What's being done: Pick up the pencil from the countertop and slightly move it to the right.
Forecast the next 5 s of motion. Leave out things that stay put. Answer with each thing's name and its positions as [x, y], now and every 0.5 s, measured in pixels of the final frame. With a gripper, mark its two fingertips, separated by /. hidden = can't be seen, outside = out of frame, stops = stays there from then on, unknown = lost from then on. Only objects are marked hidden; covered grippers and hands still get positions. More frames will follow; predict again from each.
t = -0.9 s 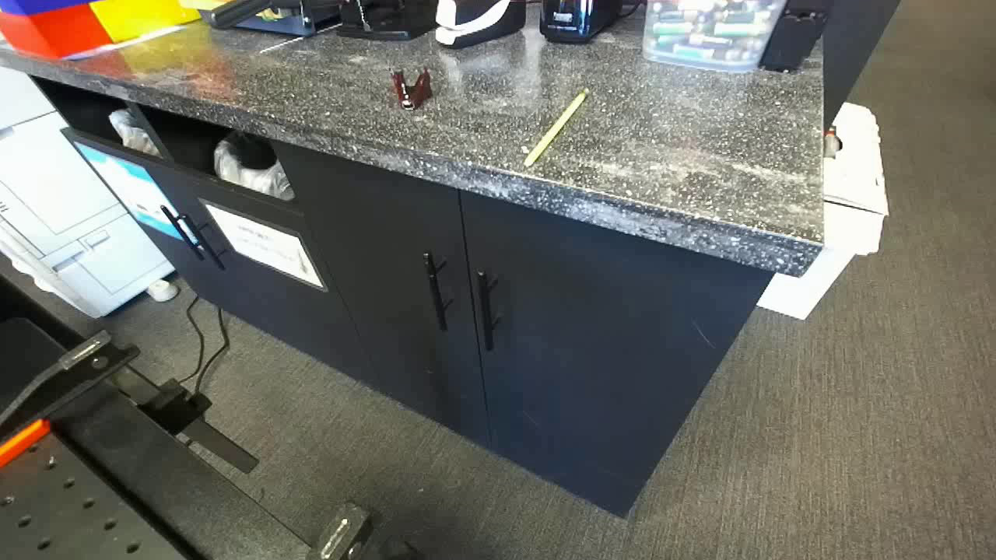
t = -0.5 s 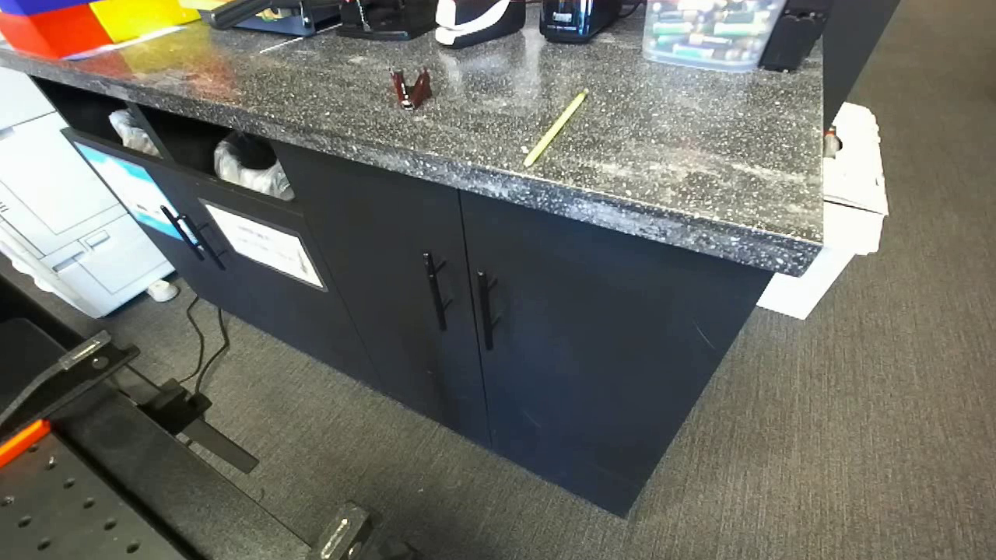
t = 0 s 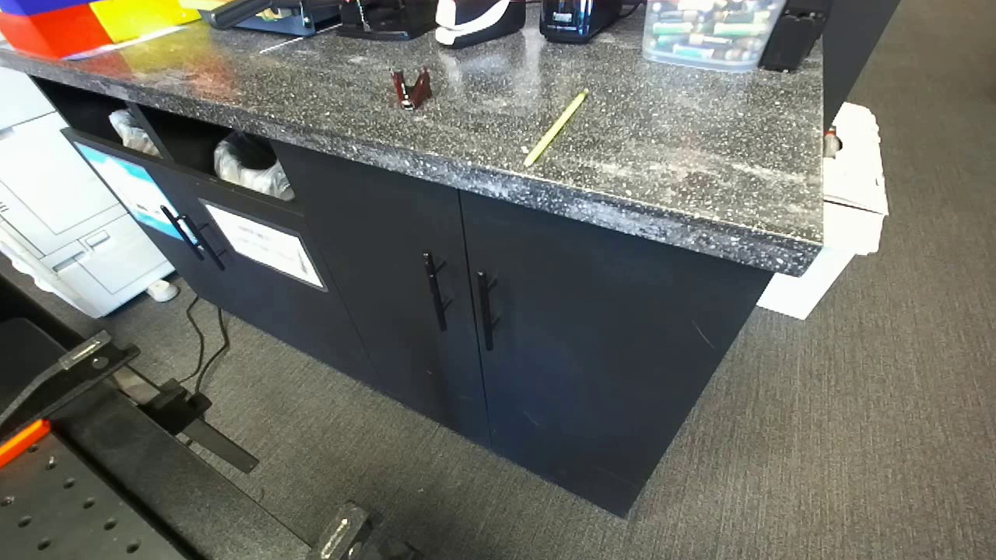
yellow pencil: [556, 128] [556, 128] [556, 128] [556, 128] [556, 128] [556, 128] [556, 128] [532, 126] [548, 87] [659, 97] [744, 205]
black robot gripper: outside outside outside [532, 59]/[653, 76] [514, 119]/[591, 134] [525, 101]/[596, 116] [551, 103]/[588, 112] [560, 106]/[572, 108] [580, 67]/[591, 68] [693, 81]/[707, 83] [769, 180]/[786, 184]

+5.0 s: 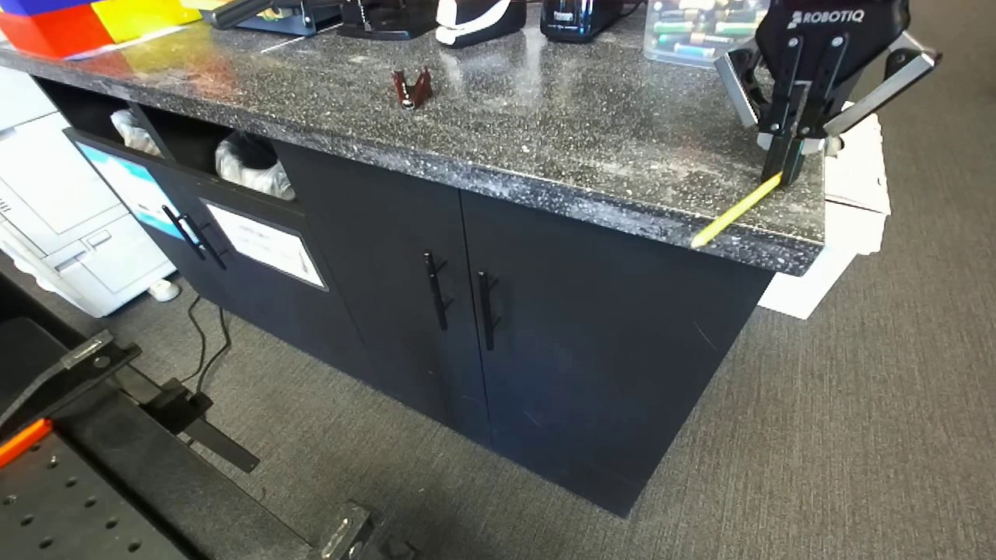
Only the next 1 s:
black robot gripper: [769, 180]/[786, 184] [769, 176]/[786, 179] [758, 166]/[812, 173]

